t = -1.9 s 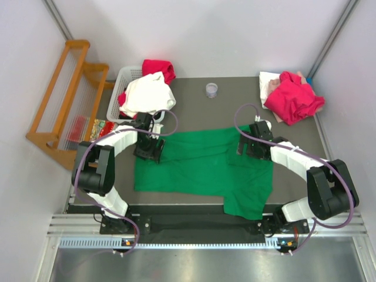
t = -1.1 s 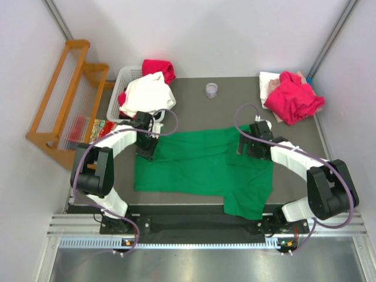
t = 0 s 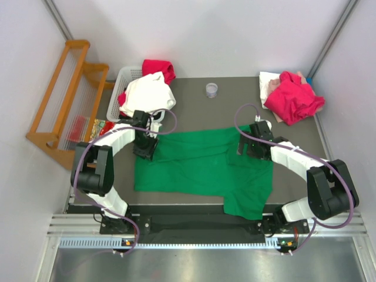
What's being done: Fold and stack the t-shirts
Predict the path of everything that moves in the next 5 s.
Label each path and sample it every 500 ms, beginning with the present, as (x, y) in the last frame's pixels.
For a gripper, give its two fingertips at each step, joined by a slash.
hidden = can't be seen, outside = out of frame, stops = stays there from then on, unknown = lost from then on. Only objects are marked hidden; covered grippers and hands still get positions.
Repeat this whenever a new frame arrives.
robot's left gripper: (145, 158)/(151, 161) (148, 162)/(155, 164) (146, 164)/(152, 166) (149, 165)/(150, 165) (139, 157)/(140, 158) (138, 158)/(146, 161) (148, 154)/(156, 157) (152, 154)/(160, 157) (150, 149)/(158, 153) (147, 155)/(155, 161) (137, 166)/(147, 177)
robot's right gripper: (240, 152)/(259, 156) (240, 152)/(259, 156) (240, 151)/(259, 155) (241, 151)/(260, 155) (241, 151)/(260, 155) (241, 151)/(261, 155) (241, 151)/(260, 156) (243, 143)/(261, 150) (247, 135)/(266, 141) (222, 176)/(242, 169) (224, 200)/(243, 191)

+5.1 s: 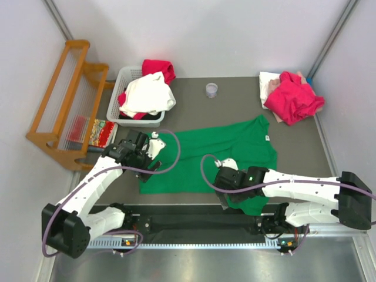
robot's left gripper: (135, 164)/(148, 178) (139, 172)/(146, 180) (143, 174)/(150, 181) (143, 172)/(150, 179) (138, 172)/(144, 179) (145, 160)/(158, 173) (131, 172)/(142, 183) (136, 180)/(142, 190) (141, 187)/(144, 195) (141, 189)/(143, 199) (143, 191)/(144, 201)
robot's right gripper: (224, 203)/(243, 194) (228, 210)/(247, 201) (229, 209)/(246, 201) (230, 208)/(242, 202) (231, 207)/(242, 202) (230, 207)/(243, 201) (230, 205)/(244, 200) (230, 204)/(245, 199) stops

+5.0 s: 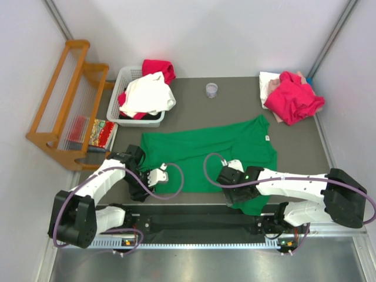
green t-shirt: (213, 163) (213, 163) (213, 163) (213, 163) (213, 163) (214, 162) (214, 162) (214, 162) (215, 163) (217, 170) (215, 168)
robot's left gripper: (143, 191)/(144, 201) (144, 192)/(145, 196) (145, 191)/(146, 200) (145, 191)/(145, 191) (147, 177)/(147, 177) (148, 171)/(148, 171) (148, 174)/(148, 174) (148, 175)/(148, 175) (146, 179)/(146, 179) (143, 179)/(143, 179) (144, 174)/(144, 174)
robot's right gripper: (231, 201)/(246, 197) (231, 201)/(246, 196) (231, 201)/(245, 197) (232, 200)/(241, 197) (238, 196)/(239, 196) (236, 207)/(248, 203) (235, 210)/(243, 207) (236, 204)/(237, 204) (243, 206)/(243, 206) (242, 218)/(242, 217) (245, 180)/(245, 180)

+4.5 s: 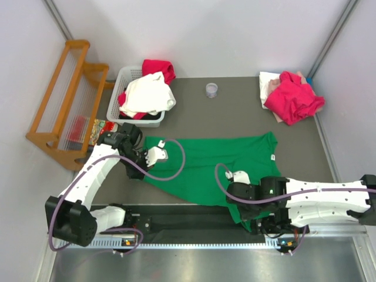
green t-shirt: (217, 171) (215, 168) (212, 165) (211, 162) (211, 161) stops
robot's left gripper: (143, 179)/(143, 179) (144, 173)/(144, 173) (147, 159)/(147, 159) (145, 157)/(145, 157) (145, 155)/(145, 155) (144, 146)/(144, 146) (140, 141)/(150, 153) (140, 136)/(150, 149) (141, 129)/(153, 144) (159, 137)/(168, 151) (160, 148)/(169, 159)
robot's right gripper: (242, 216)/(242, 216) (245, 178)/(245, 178) (245, 168)/(245, 168) (251, 154)/(251, 154) (250, 153)/(250, 153) (254, 150)/(254, 150) (254, 150)/(254, 150) (246, 136)/(254, 137) (242, 133)/(261, 136) (239, 159)/(257, 161) (237, 161)/(255, 163)

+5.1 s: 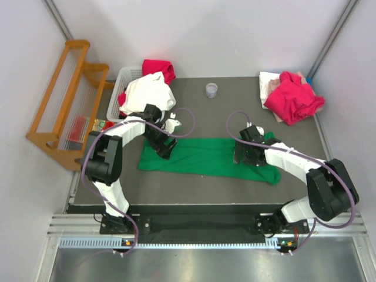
robot's left gripper: (159, 147)/(169, 158) (159, 147)/(168, 159) (158, 149)/(167, 161) (157, 149)/(166, 161) (157, 148)/(166, 161) (160, 144)/(169, 157) (155, 163)/(163, 174) (155, 162)/(163, 171) (153, 155)/(161, 165) (152, 153)/(161, 164) (144, 149)/(156, 161)
robot's right gripper: (237, 162)/(255, 164) (238, 157)/(256, 158) (252, 147)/(270, 150) (258, 134)/(276, 138) (241, 158)/(260, 160) (237, 162)/(255, 164) (240, 162)/(258, 164) (246, 160)/(264, 163) (245, 159)/(265, 163) (247, 158)/(267, 162) (249, 161)/(270, 165)

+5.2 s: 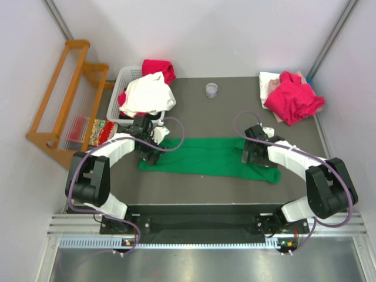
green t-shirt: (211, 157) (211, 157) (211, 157) (211, 157) (211, 157) (211, 157) (211, 157) (211, 157) (210, 155) (209, 151) (208, 148)
robot's left gripper: (143, 150)/(155, 163) (148, 148)/(159, 162) (154, 152)/(165, 165) (147, 148)/(159, 160) (139, 140)/(152, 151) (150, 149)/(162, 161) (149, 156)/(161, 168) (149, 156)/(161, 168) (149, 156)/(161, 169) (153, 161)/(164, 174) (163, 167)/(171, 181)
robot's right gripper: (249, 162)/(269, 166) (248, 162)/(268, 165) (248, 162)/(268, 165) (247, 162)/(268, 165) (248, 162)/(268, 165) (248, 162)/(268, 165) (246, 162)/(266, 166) (243, 162)/(262, 165) (242, 159)/(262, 161) (241, 150)/(261, 151) (237, 141)/(257, 142)

